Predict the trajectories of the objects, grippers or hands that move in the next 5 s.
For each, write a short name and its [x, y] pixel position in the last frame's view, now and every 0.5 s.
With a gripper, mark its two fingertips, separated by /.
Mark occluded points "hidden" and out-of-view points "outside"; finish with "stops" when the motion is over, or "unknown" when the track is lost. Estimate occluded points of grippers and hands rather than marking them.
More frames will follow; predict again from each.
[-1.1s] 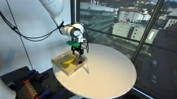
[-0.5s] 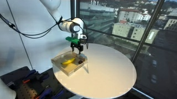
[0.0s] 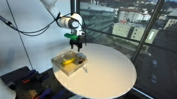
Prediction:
gripper: [78, 52]/[72, 49] [78, 49]/[72, 46] [78, 47]/[72, 44] [78, 44]/[72, 42] [78, 42]/[72, 40] [77, 40]/[71, 38] [76, 38]/[71, 36] [75, 37]/[69, 35] [73, 37]/[67, 35] [70, 37]/[64, 35] [69, 36]/[63, 34]

